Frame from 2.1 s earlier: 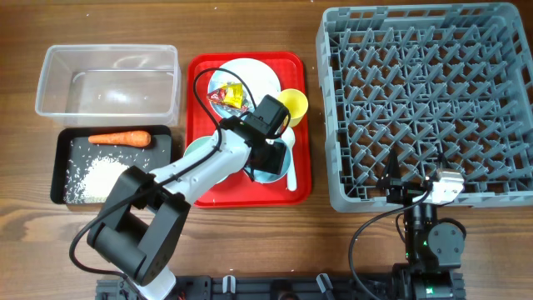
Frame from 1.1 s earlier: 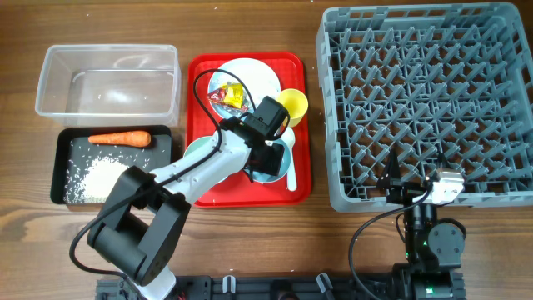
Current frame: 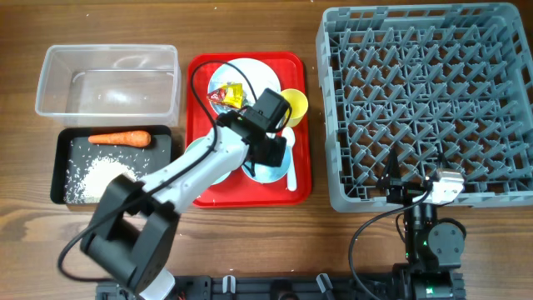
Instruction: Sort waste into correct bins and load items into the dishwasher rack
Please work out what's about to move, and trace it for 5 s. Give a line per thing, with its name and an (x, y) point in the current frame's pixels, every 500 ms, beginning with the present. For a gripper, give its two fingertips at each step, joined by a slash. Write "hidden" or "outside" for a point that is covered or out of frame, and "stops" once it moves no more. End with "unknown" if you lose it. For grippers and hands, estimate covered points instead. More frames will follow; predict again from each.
brown food scrap: hidden (222, 146) (209, 173) (205, 167) hidden hidden hidden hidden hidden hidden hidden
robot's left gripper: (266, 152)/(274, 154) (204, 125)/(215, 124) (138, 131)/(148, 126) (173, 144)/(188, 140) (192, 165)/(215, 162) (196, 160)/(218, 157) (195, 160)/(217, 157) (194, 161)/(218, 157) (197, 164)/(216, 162) (201, 160)/(211, 159) (189, 144)/(201, 142)

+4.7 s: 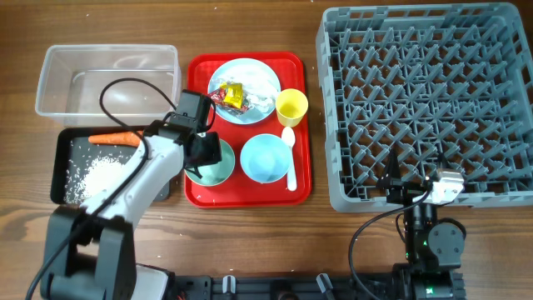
robot's left gripper: (200, 155)/(211, 153) (170, 140)/(184, 137) (100, 151)/(112, 143) (91, 174)/(100, 165) (83, 178)/(103, 155) (85, 103)/(121, 75) (198, 96)/(238, 88) (215, 102)/(253, 97) (223, 103)/(251, 93) (223, 92)/(253, 88) (224, 101)/(252, 98)

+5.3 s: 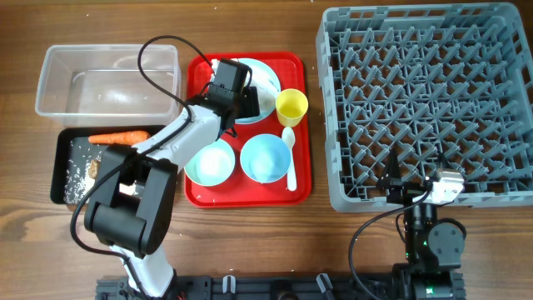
robot's left gripper: (224, 101)/(252, 99) (218, 101)/(247, 98) (219, 100)/(246, 97) (219, 107)/(245, 105) (225, 106)/(239, 105) (224, 100)/(240, 98) (222, 98)/(242, 96) (224, 92)/(244, 90) (223, 88)/(246, 86) (224, 92)/(245, 91) (230, 92)/(237, 91)

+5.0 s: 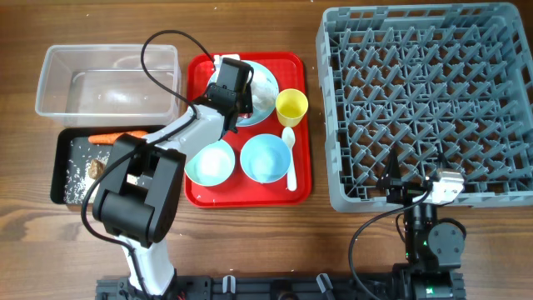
robot's left gripper: (230, 92)/(238, 91) (227, 92)/(241, 92) (229, 96)/(239, 95) (230, 90)/(230, 90) (222, 90)/(222, 90) (212, 101)/(228, 101) (220, 97)/(235, 97) (224, 99)/(238, 100) (222, 98)/(237, 99) (229, 99)/(229, 99) (223, 87)/(223, 87)

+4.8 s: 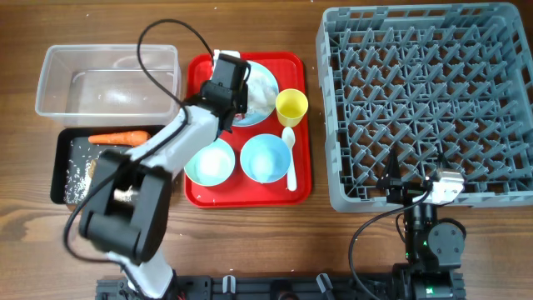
yellow wrapper: hidden hidden (204, 71) (207, 68) hidden hidden hidden hidden (120, 91) stops
crumpled white napkin: (252, 87) (249, 89) (242, 92) hidden hidden (223, 92) (224, 93) (225, 94) (225, 96) (227, 98) (229, 100)
robot's left gripper: (227, 88)/(227, 88) (220, 96)/(220, 96) (205, 88)/(205, 88) (216, 76)/(216, 76) (184, 56)/(184, 56) (106, 69)/(106, 69) (100, 82)/(109, 72) (99, 78)/(116, 63) (154, 73)/(179, 62) (192, 85)/(216, 74) (204, 92)/(226, 82)

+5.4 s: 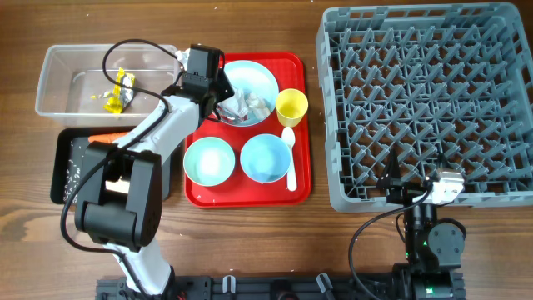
crumpled white napkin: (231, 102) (235, 90) (195, 76) (163, 84) (152, 89) (148, 88) (143, 87) stops
robot's left gripper: (217, 85)/(217, 85) (217, 65)/(217, 65) (176, 49)/(176, 49) (122, 69)/(122, 69) (130, 80)/(141, 69) (131, 71)/(162, 49) (177, 81)/(215, 66) (205, 111)/(240, 92) (206, 120)/(233, 100) (212, 114)/(227, 102) (212, 114)/(226, 103)

